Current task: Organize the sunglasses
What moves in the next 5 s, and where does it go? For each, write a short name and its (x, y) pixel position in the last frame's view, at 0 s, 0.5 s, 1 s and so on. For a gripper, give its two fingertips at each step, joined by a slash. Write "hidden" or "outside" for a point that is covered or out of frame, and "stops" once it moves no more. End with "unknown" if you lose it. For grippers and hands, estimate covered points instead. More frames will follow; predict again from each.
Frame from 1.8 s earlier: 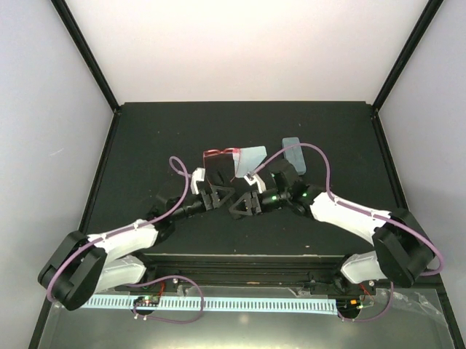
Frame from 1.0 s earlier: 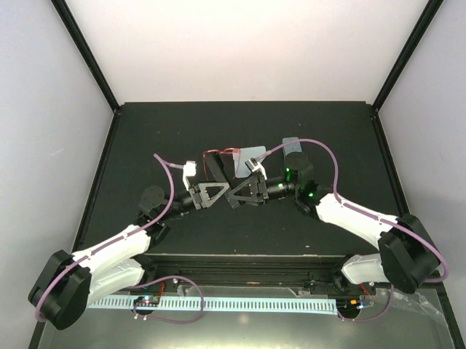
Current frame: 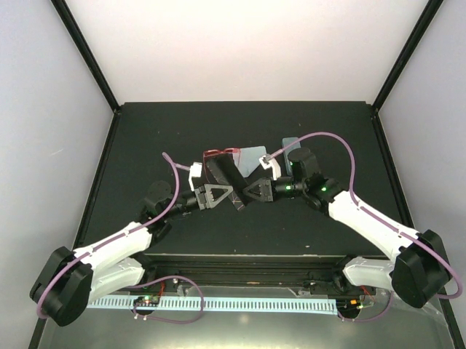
black glasses case: (228, 181) (248, 185) (268, 188) (270, 188) (270, 188) (270, 187) (272, 185) stops
light blue cleaning cloth: (248, 161) (248, 161) (248, 161) (248, 161) (248, 161) (248, 161) (248, 161) (248, 161) (248, 161) (246, 165) (241, 177)
red sunglasses: (221, 161) (221, 161) (221, 161) (221, 161) (221, 161) (221, 161) (221, 161) (221, 161) (221, 161) (221, 163) (219, 172)
robot's left gripper: (229, 187)/(232, 187) (225, 187)/(233, 187) (221, 190)/(231, 190) (221, 191)/(232, 191) (219, 191)/(231, 191) (230, 182)/(240, 181) (245, 169)/(254, 168) (243, 176)/(252, 175) (248, 172)/(255, 170) (250, 173)/(250, 173) (235, 190)/(235, 190)
robot's right gripper: (244, 191)/(246, 191) (261, 185)/(261, 185) (286, 190)/(286, 190) (282, 193)/(294, 191) (261, 190)/(273, 187) (253, 210)/(264, 206) (262, 202)/(273, 200) (264, 201)/(275, 199) stops

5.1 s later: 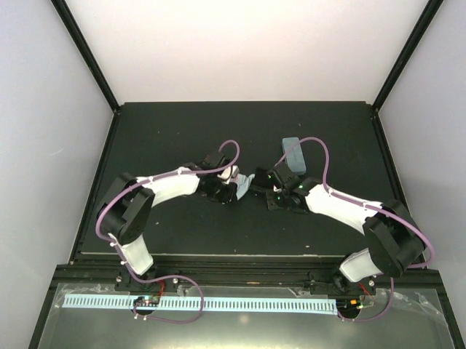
light blue cleaning cloth: (240, 185) (240, 204) (240, 215) (238, 212) (235, 208) (234, 206) (233, 207) (233, 211) (237, 212) stops
red sunglasses: (218, 178) (216, 183) (215, 186) (215, 182) (215, 176) (216, 171) (216, 168) stops
robot's left gripper: (236, 200)/(236, 200) (242, 227)/(247, 229) (234, 211)/(237, 211) (226, 204)/(230, 203) (223, 193)/(228, 193) (227, 186)/(230, 186) (230, 196)/(231, 195) (232, 204)/(233, 203) (224, 203)/(226, 202) (225, 211)/(227, 211) (217, 207)/(221, 207)
robot's right gripper: (266, 201)/(276, 200) (268, 207)/(279, 206) (254, 211)/(265, 209) (249, 216)/(259, 212) (255, 225)/(264, 220) (240, 205)/(250, 199) (239, 214)/(249, 207) (243, 229)/(252, 223) (244, 216)/(252, 212) (252, 211)/(262, 207) (264, 206)/(274, 204)

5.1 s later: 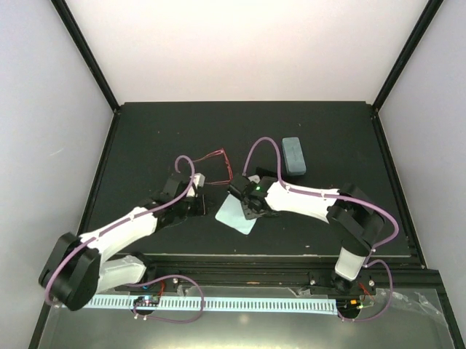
light blue cleaning cloth: (237, 213) (236, 213) (240, 219) (244, 225) (250, 226) stops
robot's left gripper: (212, 204)/(215, 203) (189, 195)/(193, 194) (188, 193)/(193, 191) (196, 200)/(202, 198) (214, 203)/(222, 202) (229, 207)/(237, 207) (235, 207)/(241, 207) (236, 207)/(239, 207) (237, 207)/(237, 207) (240, 206)/(240, 206) (238, 209)/(238, 209)
robot's right gripper: (253, 210)/(263, 207) (234, 229)/(242, 223) (241, 226)/(241, 226) (255, 240)/(255, 240) (258, 222)/(268, 218) (263, 212)/(272, 211) (264, 209)/(270, 208) (265, 208)/(272, 207) (267, 207)/(267, 207) (264, 206)/(264, 206) (267, 215)/(267, 215)

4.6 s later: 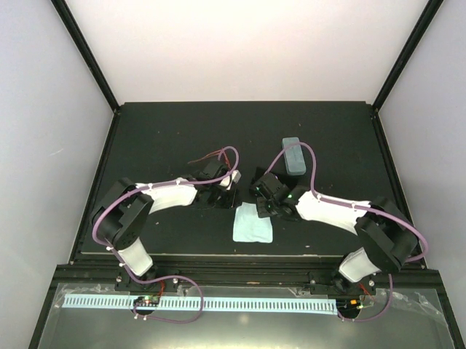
light blue cleaning cloth: (253, 223) (253, 227) (253, 229) (253, 231) stops
robot's left gripper: (241, 204)/(241, 204) (237, 213)/(237, 213) (236, 217)/(237, 217) (237, 220)/(238, 220) (237, 225)/(239, 226) (234, 231)/(240, 233) (243, 230)/(245, 231) (237, 235)/(239, 236) (244, 224)/(246, 224) (239, 224)/(240, 224) (232, 224)/(239, 225)
robot's right gripper: (264, 206)/(264, 206) (267, 218)/(267, 218) (267, 220)/(267, 220) (268, 224)/(268, 224) (267, 229)/(269, 229) (263, 237)/(269, 236) (258, 233)/(263, 232) (274, 239)/(279, 239) (260, 225)/(265, 225) (266, 224)/(271, 224) (279, 227)/(289, 227)

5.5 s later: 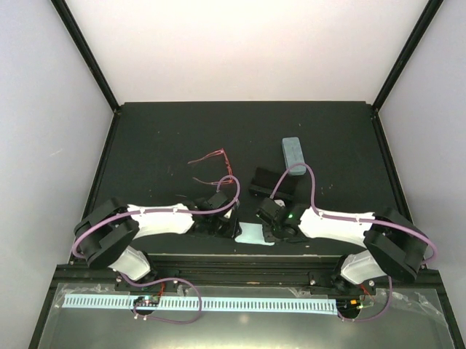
light blue cleaning cloth: (255, 234) (255, 234) (255, 233) (263, 212) (272, 192) (273, 188) stops
robot's left gripper: (234, 232)/(240, 232) (239, 230)/(242, 230) (240, 230)/(240, 230) (252, 207)/(252, 207) (261, 182)/(262, 182) (261, 180)/(262, 180) (259, 180)/(260, 180) (253, 180)/(258, 180) (248, 170)/(253, 170) (232, 184)/(237, 183) (230, 181)/(235, 181)
robot's right gripper: (269, 234)/(275, 233) (268, 233)/(270, 233) (271, 231)/(271, 231) (275, 211)/(275, 211) (282, 192)/(282, 192) (283, 188)/(283, 188) (285, 189)/(285, 189) (284, 190)/(287, 190) (274, 179)/(286, 179) (253, 188)/(268, 185) (251, 194)/(265, 191)

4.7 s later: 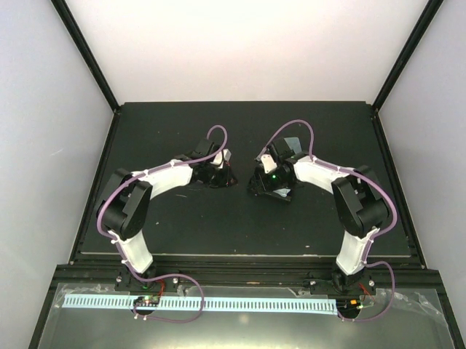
red sunglasses: (217, 167) (217, 167) (217, 167) (217, 167) (217, 167) (217, 167) (217, 167) (217, 167) (216, 166) (222, 153) (229, 138)
robot's left gripper: (231, 183)/(236, 182) (230, 181)/(235, 180) (230, 181)/(235, 180) (230, 181)/(235, 180) (227, 181)/(232, 180) (202, 178)/(210, 175) (190, 179)/(198, 175) (188, 181)/(196, 177) (186, 184)/(194, 180) (181, 175)/(189, 171) (198, 153)/(206, 152)
robot's right gripper: (251, 190)/(265, 186) (251, 194)/(265, 190) (258, 191)/(274, 187) (260, 201)/(276, 197) (262, 197)/(279, 193) (246, 175)/(262, 171) (225, 165)/(239, 161) (223, 166)/(231, 164) (230, 167)/(231, 166) (234, 159)/(235, 159) (230, 141)/(231, 141)

